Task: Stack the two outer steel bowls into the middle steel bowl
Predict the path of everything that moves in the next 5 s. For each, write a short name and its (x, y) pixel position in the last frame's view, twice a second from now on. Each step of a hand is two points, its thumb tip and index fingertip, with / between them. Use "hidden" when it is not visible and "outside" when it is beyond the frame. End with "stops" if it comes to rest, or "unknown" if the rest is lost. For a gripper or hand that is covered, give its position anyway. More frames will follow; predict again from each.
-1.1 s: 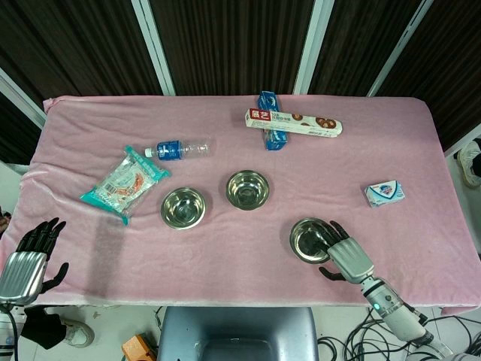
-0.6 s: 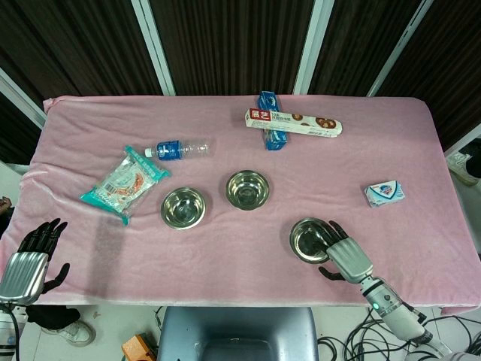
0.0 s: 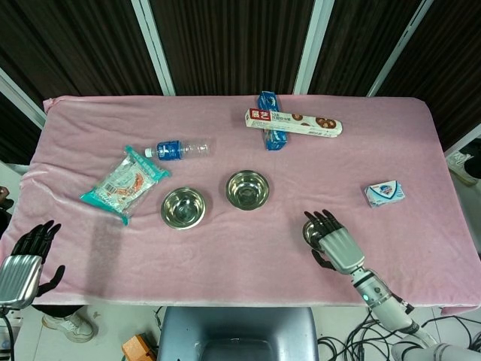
steel bowl: (325, 235) (297, 200) (256, 178) (243, 184) (244, 189) stops
steel bowl: (183, 208) (183, 208) (183, 208) (183, 208) (183, 208) (183, 208) (183, 208) (188, 202) (209, 189) (237, 188) (244, 191)
left robot hand: (62, 266)/(60, 224) (60, 267)/(57, 225) (60, 266)/(57, 224) (62, 266)/(59, 224) (95, 258)/(96, 218) (144, 242)/(153, 206) (171, 236)/(178, 212) (181, 218)/(182, 207) (199, 204)/(200, 194) (225, 202)/(229, 190) (217, 208)/(224, 185)
right robot hand: (313, 250)/(311, 237) (287, 213)/(284, 202) (241, 192)/(236, 179) (230, 201)/(224, 187) (292, 229)/(284, 201) (381, 257)/(383, 216) (407, 259)/(419, 214) (415, 266)/(429, 219) (423, 268)/(441, 221) (440, 269)/(463, 222) (445, 268)/(469, 221)

